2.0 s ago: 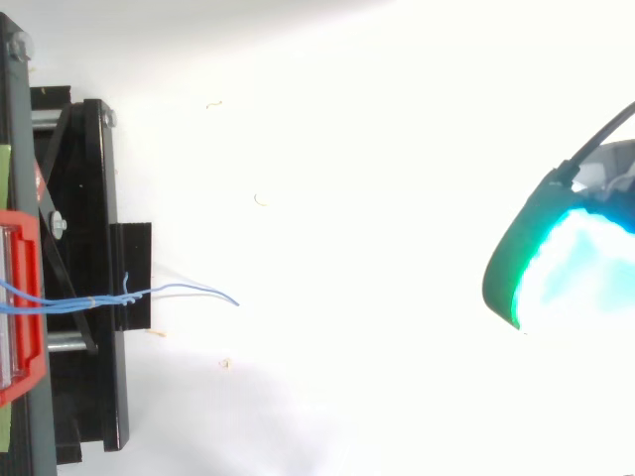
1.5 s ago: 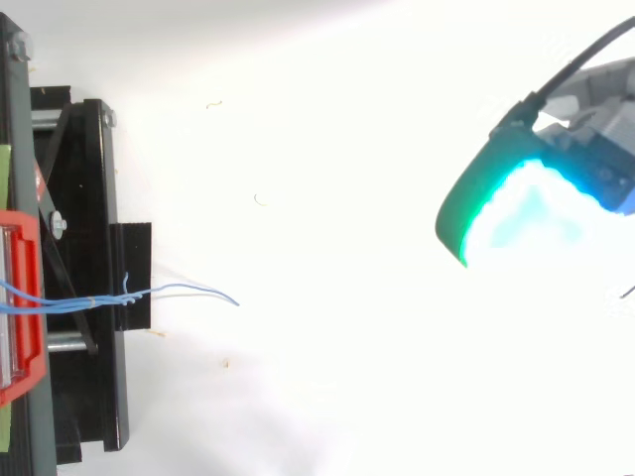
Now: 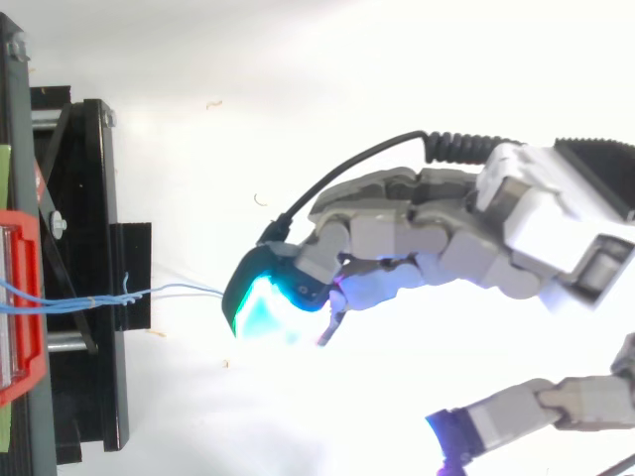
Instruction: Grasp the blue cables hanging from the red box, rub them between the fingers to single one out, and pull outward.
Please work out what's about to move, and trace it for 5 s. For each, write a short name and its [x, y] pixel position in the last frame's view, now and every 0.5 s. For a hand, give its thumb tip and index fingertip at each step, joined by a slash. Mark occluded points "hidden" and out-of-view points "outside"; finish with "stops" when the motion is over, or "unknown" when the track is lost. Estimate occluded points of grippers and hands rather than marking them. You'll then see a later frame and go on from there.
blue cable bundle: [101, 300] [101, 300] [101, 300] [101, 300] [101, 300] [101, 302] [101, 312] [102, 315] [107, 307] stops
five-fingered robot hand: [347, 474]/[256, 347] [304, 402]/[226, 277] [260, 329]/[195, 206] [212, 342]/[159, 235] [161, 350]/[124, 264] [114, 351]/[91, 296] [95, 353]/[71, 336] [84, 351]/[65, 346] [94, 350]/[80, 335] [99, 323]/[89, 314] [101, 324]/[88, 312]

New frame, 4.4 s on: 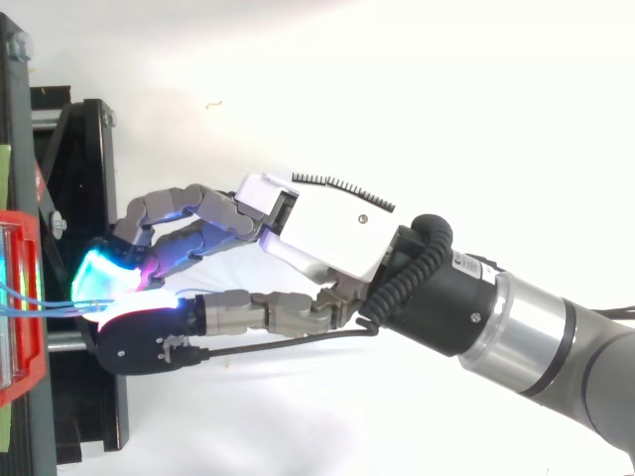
blue cable bundle: [107, 303] [108, 305] [109, 307] [109, 309] [108, 310] [107, 311] [107, 316] [107, 316] [108, 310] [109, 307] [109, 300]
five-fingered robot hand: [99, 323]/[89, 314] [101, 324]/[89, 312] [102, 325]/[88, 310] [105, 327]/[87, 310] [108, 330]/[86, 313] [111, 334]/[85, 317] [105, 347]/[77, 339] [102, 352]/[71, 353] [105, 343]/[74, 348] [107, 340]/[80, 346] [98, 331]/[73, 342]

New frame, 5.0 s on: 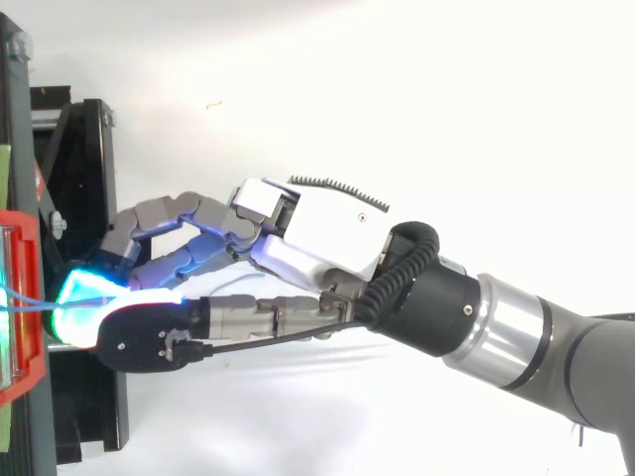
blue cable bundle: [109, 300] [115, 291] [126, 287] [132, 289] [133, 295] [134, 299] [135, 297] [134, 297] [133, 300] [132, 307] [131, 315]
five-fingered robot hand: [98, 331]/[73, 342] [105, 322]/[86, 331] [124, 336]/[106, 326] [133, 323]/[122, 330] [127, 314]/[122, 334] [130, 336]/[123, 336] [134, 335]/[128, 337] [131, 317]/[131, 339] [128, 307]/[134, 340] [133, 328]/[134, 340] [138, 349]/[135, 340]

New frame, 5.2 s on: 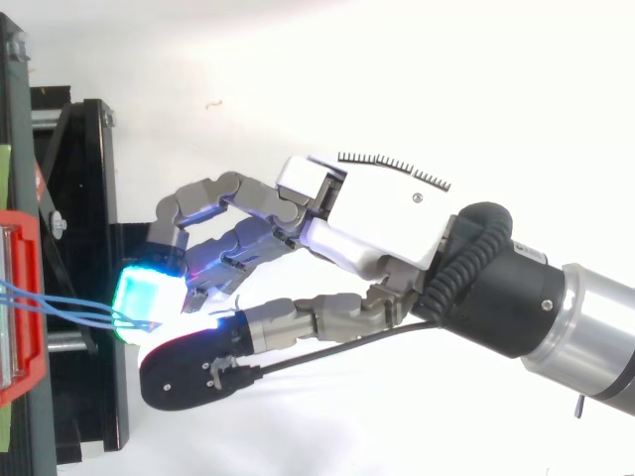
blue cable bundle: [131, 317] [133, 308] [133, 307] [133, 305] [133, 304] [133, 304] [133, 301] [133, 298] [135, 301] [133, 303] [135, 306]
five-fingered robot hand: [140, 357]/[135, 340] [130, 326]/[130, 338] [123, 329]/[124, 338] [121, 333]/[121, 336] [126, 340]/[123, 334] [131, 346]/[124, 331] [132, 341]/[126, 331] [129, 328]/[128, 332] [126, 330]/[128, 334] [130, 352]/[127, 336] [127, 327]/[130, 338]

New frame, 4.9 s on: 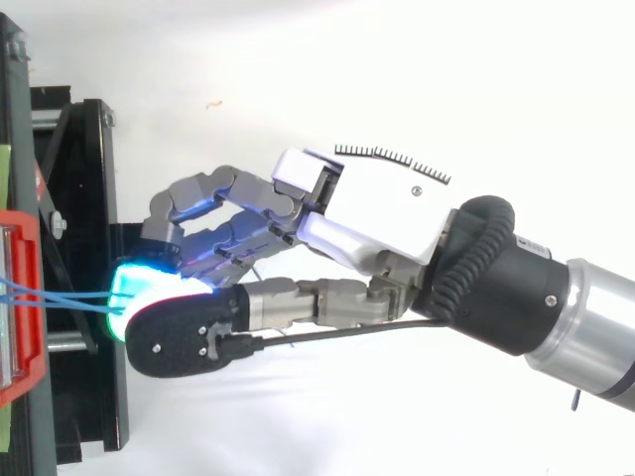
blue cable bundle: [135, 306] [135, 306] [135, 306] [135, 308] [133, 318] [131, 326] [132, 327] [135, 327] [137, 327] [134, 330] [131, 333]
five-fingered robot hand: [127, 326]/[130, 338] [125, 329]/[131, 340] [124, 332]/[132, 341] [121, 334]/[133, 343] [127, 354]/[134, 343] [138, 375]/[133, 343] [138, 372]/[133, 343] [131, 360]/[134, 343] [124, 347]/[135, 342] [132, 358]/[137, 342] [140, 369]/[139, 341]

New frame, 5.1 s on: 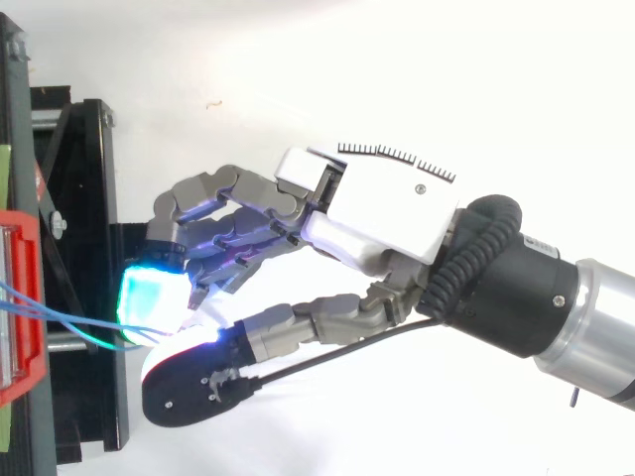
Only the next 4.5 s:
five-fingered robot hand: [142, 371]/[140, 341] [134, 360]/[135, 338] [137, 369]/[135, 340] [128, 347]/[139, 341] [123, 333]/[142, 342] [122, 315]/[142, 342] [117, 300]/[141, 341] [118, 309]/[141, 341] [120, 324]/[140, 342] [122, 339]/[140, 342]

